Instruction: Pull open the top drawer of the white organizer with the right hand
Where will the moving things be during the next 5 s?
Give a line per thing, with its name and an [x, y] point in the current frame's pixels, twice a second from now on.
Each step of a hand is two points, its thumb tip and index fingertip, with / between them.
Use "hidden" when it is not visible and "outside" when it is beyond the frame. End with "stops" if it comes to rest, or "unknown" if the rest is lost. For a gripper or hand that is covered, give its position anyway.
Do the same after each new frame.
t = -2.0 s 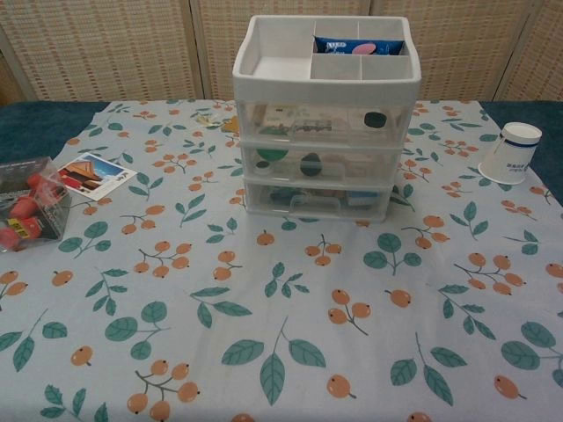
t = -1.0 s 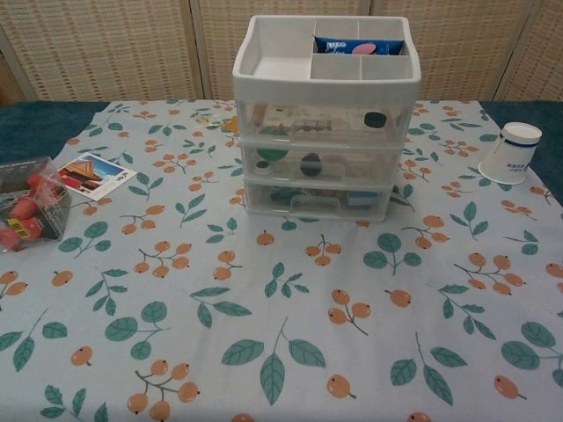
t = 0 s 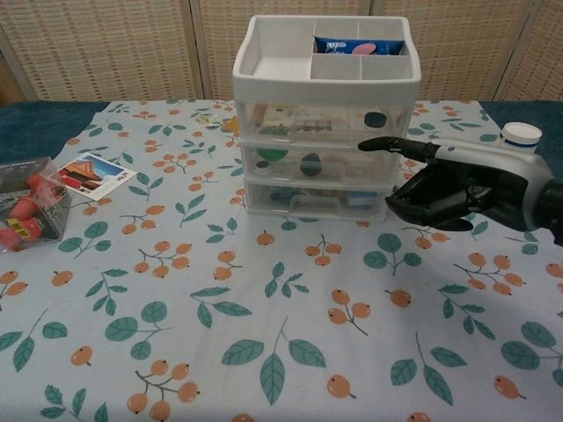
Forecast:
clear plastic drawer: [323, 113] [323, 113] [323, 113] [323, 112] [321, 112] [321, 116] [322, 124] [323, 127] stops
black bottle cap: [375, 120] [375, 120] [375, 120] [374, 120] [372, 120] [373, 124] [377, 133] [378, 138] stops
black and silver robot hand: [435, 225]/[360, 147] [362, 214]/[312, 141] [340, 207]/[289, 139] [344, 205]/[294, 138] [340, 205]/[292, 136] [341, 206]/[291, 141] [349, 220]/[291, 155] [369, 237]/[310, 161] [407, 223]/[321, 134] [445, 174]/[366, 96] [442, 185]/[358, 134]

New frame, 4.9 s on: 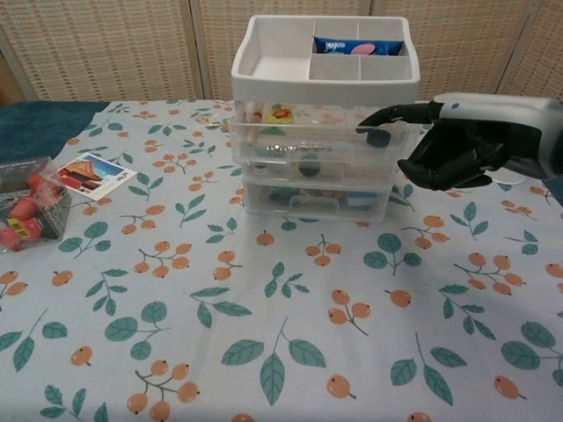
clear plastic drawer: [323, 127] [322, 139] [319, 154] [318, 164] stops
black bottle cap: [378, 138] [381, 152] [384, 174] [387, 187] [386, 184] stops
black and silver robot hand: [442, 184]/[358, 129] [442, 191]/[356, 152] [422, 197]/[354, 169] [408, 180]/[349, 156] [387, 93]/[320, 67] [385, 74]/[308, 65] [430, 98]/[370, 123] [433, 115]/[389, 149] [414, 136]/[383, 168] [409, 146]/[385, 177] [412, 146]/[382, 175]

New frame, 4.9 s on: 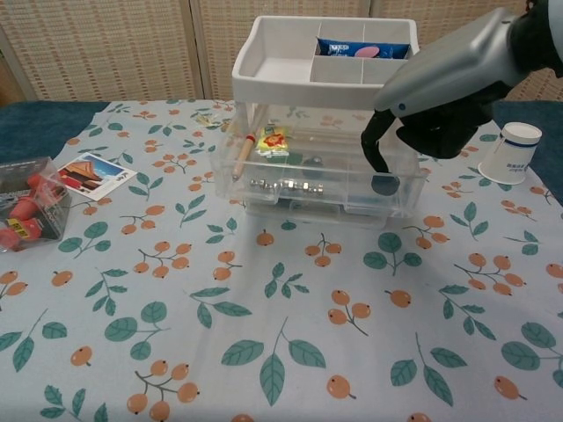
clear plastic drawer: [319, 162] [310, 163] [301, 162] stops
black bottle cap: [385, 184] [372, 188] [360, 184] [356, 179] [355, 178] [355, 178] [347, 183] [339, 178] [337, 178] [333, 180] [325, 179]
black and silver robot hand: [414, 145]/[384, 173] [401, 151]/[374, 180] [389, 151]/[362, 180] [392, 139]/[349, 163] [395, 138]/[350, 164] [393, 147]/[354, 175] [384, 154]/[345, 178] [387, 148]/[330, 166] [394, 155]/[335, 172] [386, 161]/[331, 177] [375, 157]/[320, 176]

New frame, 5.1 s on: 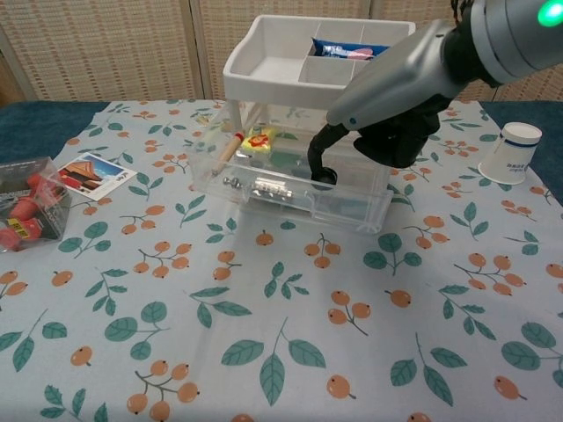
black and silver robot hand: [373, 156]/[318, 176] [369, 156]/[305, 171] [350, 127]/[281, 135] [322, 81]/[254, 80] [312, 62]/[240, 43] [299, 105]/[235, 53] [305, 128]/[260, 105] [329, 155]/[285, 133] [343, 177]/[301, 155] [338, 182]/[298, 162] [332, 185]/[297, 165]

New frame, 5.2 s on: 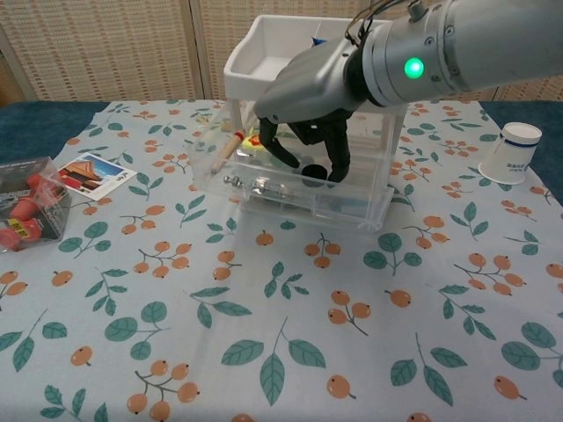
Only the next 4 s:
black bottle cap: [314, 176] [309, 176] [310, 177] [309, 156] [354, 109] [480, 119] [483, 205] [450, 244] [440, 261]
black and silver robot hand: [330, 185]/[297, 165] [322, 179]/[298, 169] [322, 181]/[300, 171] [323, 163]/[299, 150] [367, 118]/[343, 99] [494, 131]/[470, 108] [495, 215]/[473, 195] [474, 236]/[444, 218] [503, 193]/[448, 149]

